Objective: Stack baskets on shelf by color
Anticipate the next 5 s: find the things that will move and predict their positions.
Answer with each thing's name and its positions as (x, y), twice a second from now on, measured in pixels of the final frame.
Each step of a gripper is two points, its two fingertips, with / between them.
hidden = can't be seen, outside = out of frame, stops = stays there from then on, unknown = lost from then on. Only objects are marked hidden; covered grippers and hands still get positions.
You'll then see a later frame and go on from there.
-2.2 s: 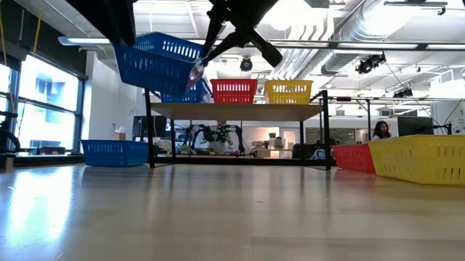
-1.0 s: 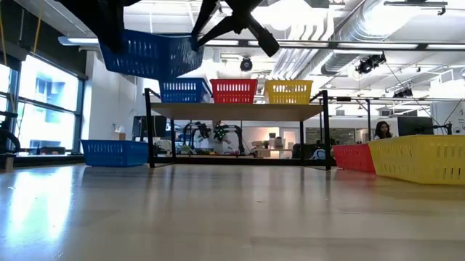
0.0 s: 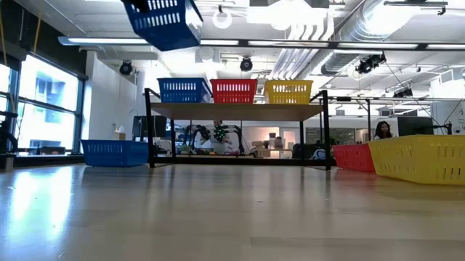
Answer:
blue plastic basket: (164, 20) (182, 33) (185, 62) (185, 73) (185, 79) (185, 85) stops
robot's left gripper: (148, 12)/(148, 12) (172, 28)/(172, 28) (175, 58)/(175, 58) (177, 70)/(177, 70) (177, 70)/(176, 70) (180, 58)/(178, 57) (178, 34)/(177, 32) (174, 37)/(174, 36) (171, 40)/(171, 39) stops
robot's right gripper: outside outside outside outside outside outside/(268, 5) (320, 48)/(328, 52) (350, 64)/(361, 64) (357, 85)/(368, 84) (371, 124)/(383, 122) (385, 147)/(397, 144)

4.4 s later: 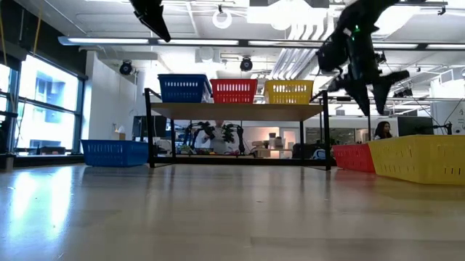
red plastic basket: (365, 157) (365, 157) (366, 151) (362, 122) (337, 52) (298, 16) (257, 22) (241, 45) (234, 60) (233, 71) (235, 75)
robot's right gripper: (368, 116)/(379, 115) (381, 143)/(393, 141) (390, 156)/(392, 155) (374, 112)/(374, 112) (353, 43)/(353, 43) (314, 19)/(314, 19) (261, 24)/(261, 24) (254, 49)/(254, 49) (251, 63)/(251, 63) (251, 70)/(251, 70) (251, 70)/(253, 71)

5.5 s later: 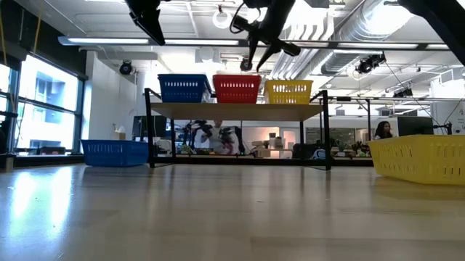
robot's left gripper: (163, 45)/(164, 44) (155, 44)/(155, 40) (131, 44)/(130, 38) (99, 50)/(94, 38) (47, 27)/(23, 4) outside (70, 91)/(50, 92) (100, 110)/(88, 113) (109, 120)/(100, 122) (116, 129)/(108, 132) (118, 138)/(111, 142)
robot's right gripper: (249, 66)/(255, 69) (244, 39)/(250, 44) (260, 18)/(265, 23) outside outside outside outside/(292, 2) outside outside stops

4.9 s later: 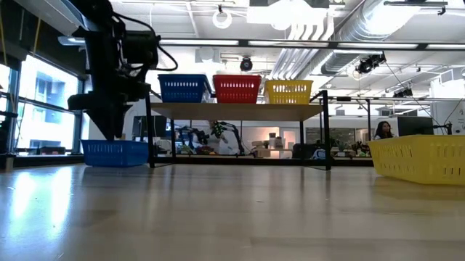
blue plastic basket: (116, 153) (116, 153) (111, 152) (103, 148) (100, 149) (98, 151) (95, 153) (95, 153) (95, 153) (95, 153) (103, 126)
robot's left gripper: (119, 137)/(112, 141) (116, 140)/(112, 142) (110, 142)/(110, 142) (106, 133)/(106, 133) (103, 114)/(103, 114) (101, 116)/(101, 116) (102, 119)/(97, 119) (101, 123)/(96, 124) (97, 139)/(91, 142) (91, 150)/(87, 152) (86, 149)/(85, 149)

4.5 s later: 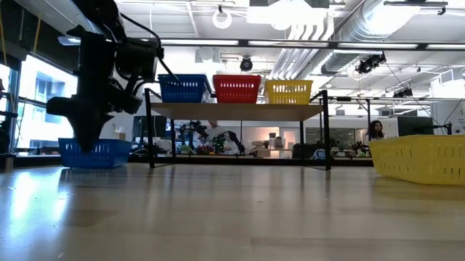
blue plastic basket: (95, 153) (103, 126) (112, 100) (120, 73) (161, 46) (179, 55) (181, 65) (182, 71) (182, 73) stops
robot's left gripper: (91, 150)/(87, 152) (86, 149)/(85, 149) (86, 120)/(86, 120) (119, 72)/(119, 72) (160, 34)/(159, 34) (178, 52)/(178, 52) (181, 61)/(181, 61) (181, 63)/(181, 63) (185, 62)/(184, 63) stops

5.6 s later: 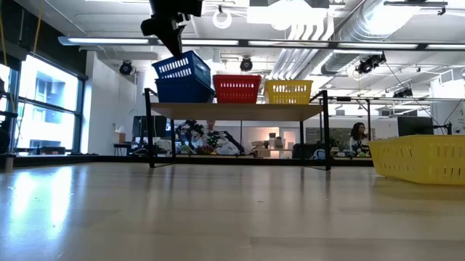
blue plastic basket: (182, 71) (183, 77) (183, 83) stops
yellow plastic basket: (427, 159) (427, 159) (427, 159) (427, 159) (427, 159) (427, 159) (427, 159) (418, 144) (394, 105) (371, 67) (312, 16)
robot's left gripper: (180, 59)/(180, 59) (179, 60)/(178, 60) (183, 58)/(182, 60) (177, 32)/(176, 32) (168, 29)/(166, 26) stops
robot's right gripper: outside outside outside outside (371, 35)/(370, 41) (428, 81)/(424, 87) (447, 117)/(437, 125) outside/(463, 157) (463, 151)/(462, 151) (380, 47)/(380, 47) outside

